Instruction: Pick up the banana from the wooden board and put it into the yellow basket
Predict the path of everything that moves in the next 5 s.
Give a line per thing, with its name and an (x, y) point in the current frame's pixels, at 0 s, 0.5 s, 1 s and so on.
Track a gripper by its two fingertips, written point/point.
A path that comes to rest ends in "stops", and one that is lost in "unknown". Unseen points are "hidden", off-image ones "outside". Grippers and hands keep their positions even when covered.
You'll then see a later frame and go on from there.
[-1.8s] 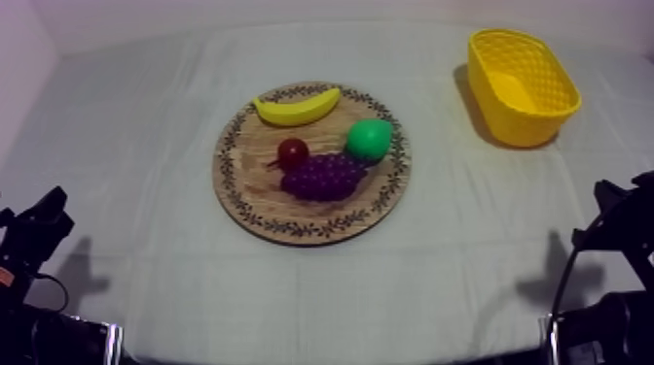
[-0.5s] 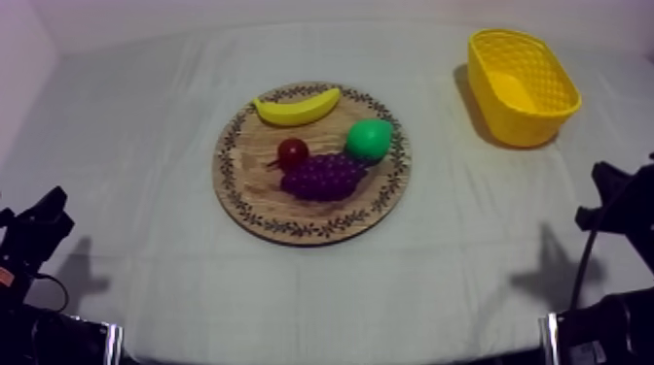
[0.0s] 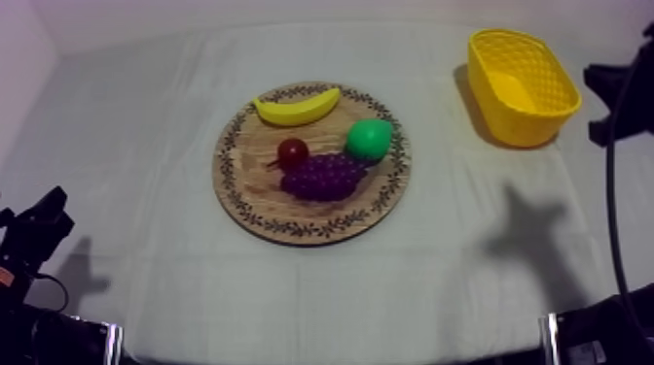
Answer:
yellow banana: (297, 109) (297, 109) (297, 109) (297, 109) (297, 109) (297, 109) (298, 109) (298, 109) (306, 107) (323, 92) (383, 32)
robot's right gripper: (588, 74)/(588, 74) (513, 12)/(513, 12) outside (375, 36)/(382, 1) (327, 73)/(331, 18) (299, 86)/(303, 41) (289, 114)/(293, 75) (293, 123)/(295, 94) (297, 125)/(299, 105) (311, 103)/(313, 85) (370, 32)/(377, 15)

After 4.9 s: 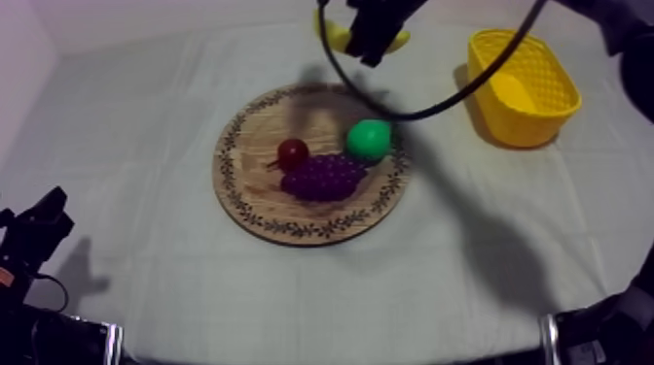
yellow banana: (360, 38) (478, 7) (506, 31) (512, 69) (512, 91) (509, 96) stops
robot's right gripper: (354, 51)/(359, 33) outside (493, 33)/(506, 23) (496, 65)/(510, 57) (490, 78)/(513, 69) (523, 56)/(540, 51) (563, 50)/(568, 48) (594, 103)/(595, 102) (591, 160)/(592, 160) (589, 190)/(589, 190) (596, 187)/(597, 187)

